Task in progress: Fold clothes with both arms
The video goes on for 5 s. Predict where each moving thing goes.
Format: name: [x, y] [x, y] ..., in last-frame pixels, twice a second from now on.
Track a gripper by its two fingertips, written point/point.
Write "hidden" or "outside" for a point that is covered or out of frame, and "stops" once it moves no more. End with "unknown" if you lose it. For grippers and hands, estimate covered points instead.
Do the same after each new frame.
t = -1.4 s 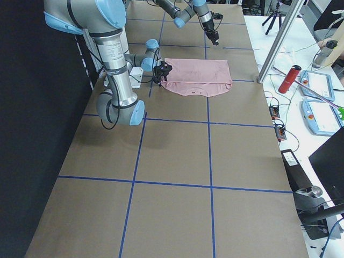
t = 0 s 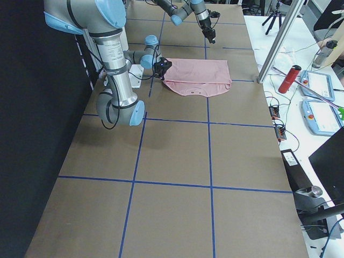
robot's left gripper: [212, 44]/[214, 44] [186, 50]/[189, 51] [168, 58]/[172, 60] [164, 59]/[168, 62] [163, 60]/[166, 62] [164, 59]/[164, 60] [162, 51]/[162, 51] [179, 48]/[180, 48] [198, 51]/[198, 51] [209, 53]/[209, 53] [214, 56]/[215, 56]
robot's right gripper: [163, 80]/[163, 80] [163, 78]/[163, 79] [163, 78]/[163, 78] [163, 77]/[163, 78] [163, 77]/[163, 78] [163, 77]/[163, 78] [159, 72]/[158, 72] [178, 67]/[178, 68] [204, 71]/[204, 71] [215, 76]/[215, 76] [221, 81]/[219, 83]

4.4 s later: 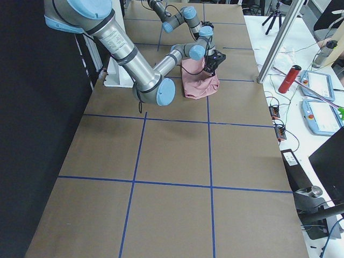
robot's left gripper: [207, 53]/[207, 53] [212, 56]/[212, 56] [219, 48]/[223, 52] [224, 32]/[225, 36] [222, 10]/[220, 14] outside outside outside stops
robot's right gripper: [213, 75]/[213, 76] [217, 79]/[217, 80] [230, 80]/[225, 86] [234, 91]/[230, 102] [232, 120]/[235, 134] [217, 138]/[221, 155] [209, 150]/[211, 168] [205, 152]/[207, 170] [204, 151]/[206, 169] stops

